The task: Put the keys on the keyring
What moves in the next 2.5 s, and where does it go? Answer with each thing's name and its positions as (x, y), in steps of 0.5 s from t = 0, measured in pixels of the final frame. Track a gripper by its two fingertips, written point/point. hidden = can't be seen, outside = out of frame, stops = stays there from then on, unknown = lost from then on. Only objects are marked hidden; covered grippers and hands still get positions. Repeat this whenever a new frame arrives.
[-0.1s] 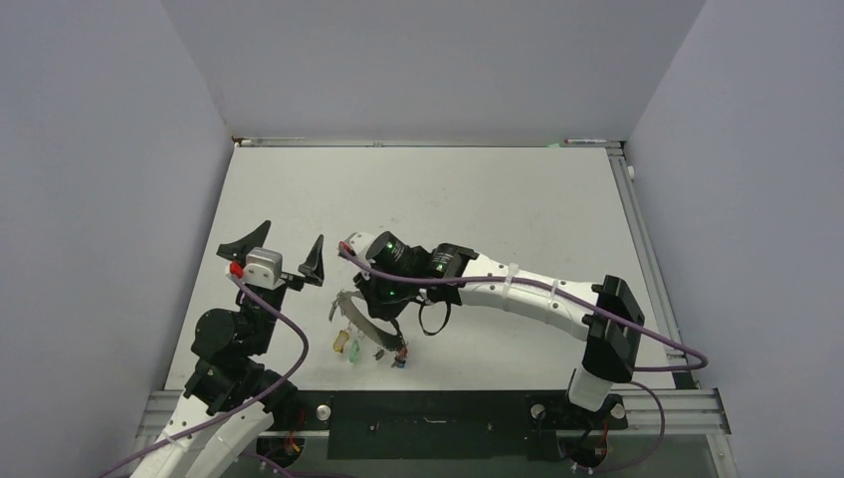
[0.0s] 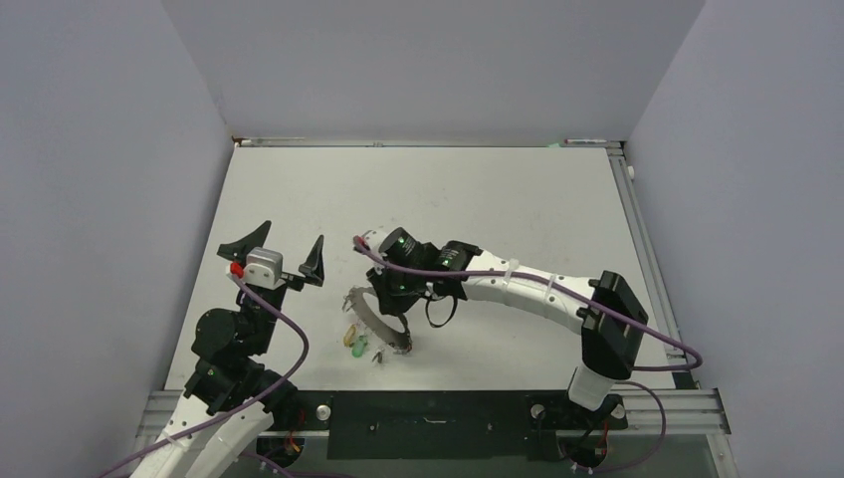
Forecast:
large metal keyring with tagged keys: (378, 322) (395, 320) (412, 318) (421, 317) stops
robot's right gripper: (382, 311)/(385, 309) (416, 307)/(419, 306) (445, 300)/(471, 288) (466, 247)/(499, 237) (499, 225)/(536, 222) (518, 237)/(554, 242)

